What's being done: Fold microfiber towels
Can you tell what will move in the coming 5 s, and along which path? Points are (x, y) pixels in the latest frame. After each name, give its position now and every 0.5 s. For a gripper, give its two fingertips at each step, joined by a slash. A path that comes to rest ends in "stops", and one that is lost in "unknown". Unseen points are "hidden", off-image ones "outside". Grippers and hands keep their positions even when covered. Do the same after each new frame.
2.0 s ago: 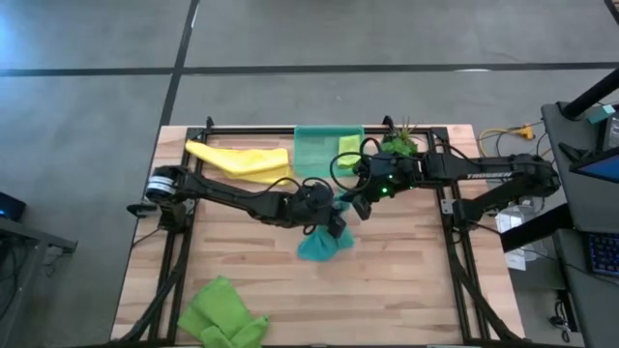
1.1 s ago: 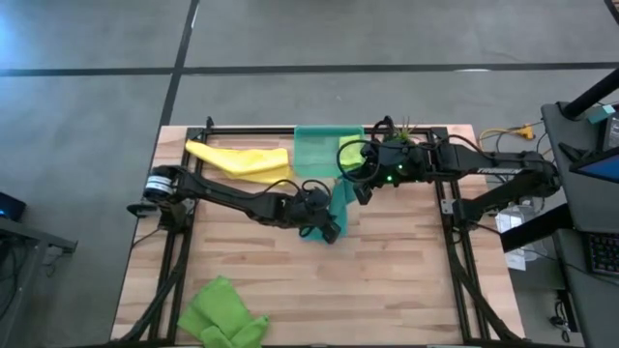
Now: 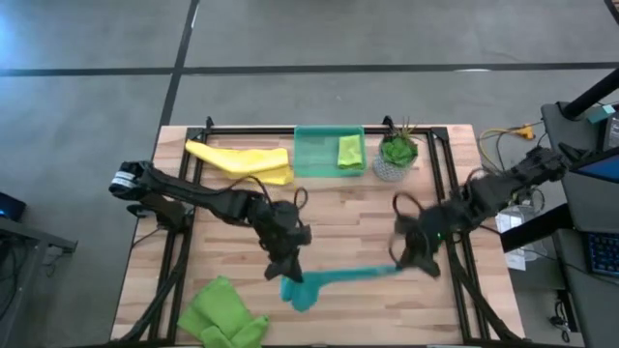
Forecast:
teal microfiber towel: (324, 283) (322, 289) (321, 293) (322, 285) (323, 276) (324, 269) (325, 269) (326, 270) (330, 266) (333, 262) (335, 259)
robot's left gripper: (300, 286)/(300, 286) (290, 307)/(289, 307) (310, 271)/(307, 275) (292, 256)/(292, 260) (300, 269)/(301, 271) (300, 279)/(308, 278) (304, 284)/(314, 283) (301, 291)/(311, 291) (303, 283)/(313, 282) (309, 278)/(319, 276) (314, 271)/(318, 271)
robot's right gripper: (400, 273)/(400, 273) (370, 283)/(370, 283) (358, 272)/(358, 272) (349, 252)/(349, 252) (345, 238)/(345, 238) (342, 227)/(342, 227) stops

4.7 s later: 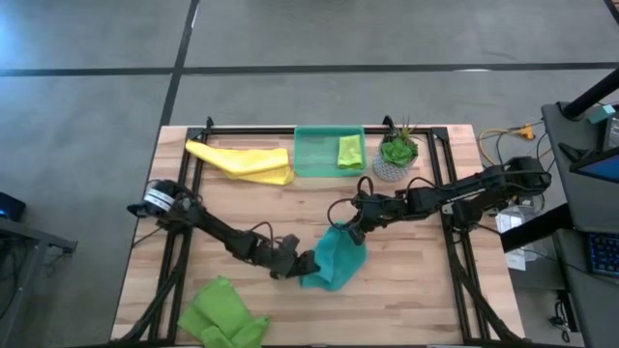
teal microfiber towel: (334, 260) (336, 260) (335, 262) (315, 257) (312, 238) (312, 268) (311, 298) (313, 286) (315, 275) (315, 270) (315, 270)
robot's left gripper: (311, 272)/(320, 270) (316, 269)/(316, 269) (316, 279)/(316, 279) (276, 250)/(276, 250) (280, 226)/(280, 226) (269, 236)/(269, 236) (269, 288)/(269, 288) (298, 278)/(298, 278) (291, 245)/(292, 247) (287, 226)/(293, 235) (285, 243)/(290, 249)
robot's right gripper: (343, 226)/(343, 226) (343, 226)/(343, 226) (347, 232)/(347, 232) (353, 234)/(353, 234) (351, 223)/(351, 223) (360, 243)/(360, 243) (379, 302)/(379, 302) (363, 274)/(363, 274) (356, 245)/(356, 245) (353, 241)/(353, 240) (353, 240)/(353, 239)

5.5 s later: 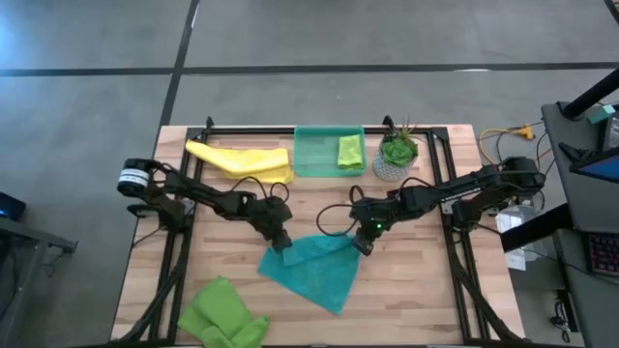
teal microfiber towel: (315, 270) (327, 259) (339, 249) (346, 250) (350, 259) (353, 262) (354, 264) (352, 260) (350, 249) (349, 238) (344, 240)
robot's left gripper: (291, 244)/(291, 245) (282, 221)/(282, 221) (286, 199)/(286, 199) (310, 232)/(310, 232) (352, 244)/(348, 254) (359, 243)/(354, 256) (354, 254)/(350, 262) (344, 264)/(342, 268) (338, 271)/(335, 274) (337, 273)/(335, 276) (339, 271)/(339, 271)
robot's right gripper: (353, 241)/(354, 240) (362, 232)/(362, 232) (369, 231)/(369, 231) (369, 247)/(369, 247) (367, 254)/(367, 254) (368, 254)/(368, 254) (364, 247)/(364, 247) (366, 228)/(366, 228) (366, 217)/(366, 216) (364, 202)/(364, 202) (368, 195)/(368, 195)

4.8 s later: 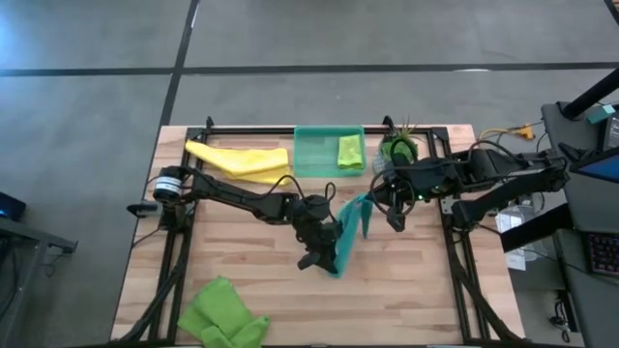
teal microfiber towel: (348, 231) (338, 254) (328, 277) (326, 285) (330, 284) (332, 273) (335, 263) (337, 254) stops
robot's left gripper: (339, 271)/(337, 274) (319, 263)/(319, 263) (283, 275)/(283, 275) (276, 295)/(276, 295) (285, 255)/(285, 255) (298, 234)/(298, 234) (299, 223)/(299, 223) (298, 207)/(299, 210) (300, 210)/(302, 218) (286, 280)/(284, 286) (294, 273)/(292, 279)
robot's right gripper: (365, 197)/(365, 196) (376, 199)/(376, 199) (383, 258)/(383, 258) (374, 294)/(374, 294) (375, 262)/(375, 262) (373, 238)/(373, 238) (372, 224)/(372, 224) (374, 210)/(376, 209) (372, 209)/(376, 204) (377, 274)/(377, 270) (379, 294)/(378, 289)

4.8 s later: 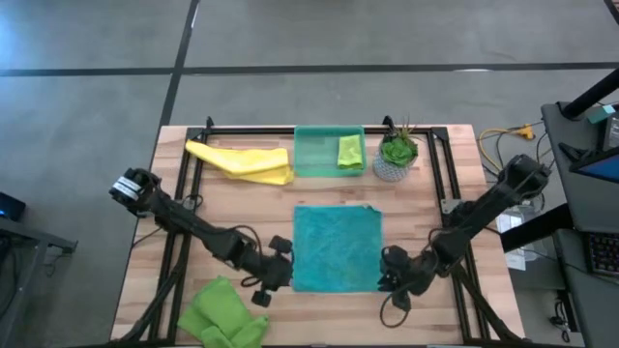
teal microfiber towel: (339, 249) (339, 249) (339, 249) (339, 248) (339, 248) (339, 249) (340, 248) (339, 248) (337, 254) (335, 264) (333, 256)
robot's left gripper: (292, 277)/(290, 282) (297, 273)/(297, 279) (304, 275)/(304, 280) (306, 274)/(306, 280) (305, 276)/(306, 282) (308, 296)/(307, 305) (306, 285)/(305, 300) (298, 281)/(298, 285) (302, 290)/(301, 291) (298, 295)/(298, 295) (299, 279)/(299, 279)
robot's right gripper: (378, 289)/(378, 284) (381, 293)/(381, 287) (381, 288)/(381, 283) (381, 288)/(381, 279) (383, 283)/(383, 280) (382, 282)/(382, 282) (381, 286)/(381, 286) (382, 288)/(382, 288) (384, 296)/(384, 296) (385, 303)/(385, 302) (378, 269)/(378, 269)

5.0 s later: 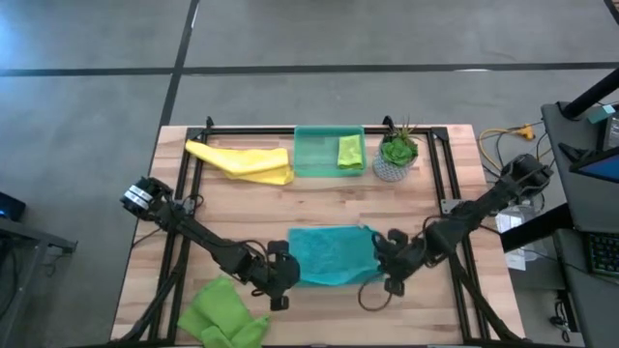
robot's left gripper: (299, 279)/(299, 279) (298, 252)/(298, 252) (299, 238)/(299, 238) (294, 233)/(294, 235) (289, 210)/(296, 222) (303, 234)/(308, 243) (301, 247)/(305, 256) (297, 263)/(296, 275) (297, 258)/(297, 269) (291, 260)/(291, 271) (290, 260)/(291, 267)
robot's right gripper: (378, 269)/(378, 269) (376, 245)/(376, 245) (378, 236)/(378, 236) (374, 227)/(374, 225) (379, 225)/(382, 219) (366, 245)/(368, 238) (369, 264)/(371, 252) (373, 276)/(372, 262) (374, 274)/(374, 260) (378, 273)/(378, 260) (380, 266)/(379, 263)

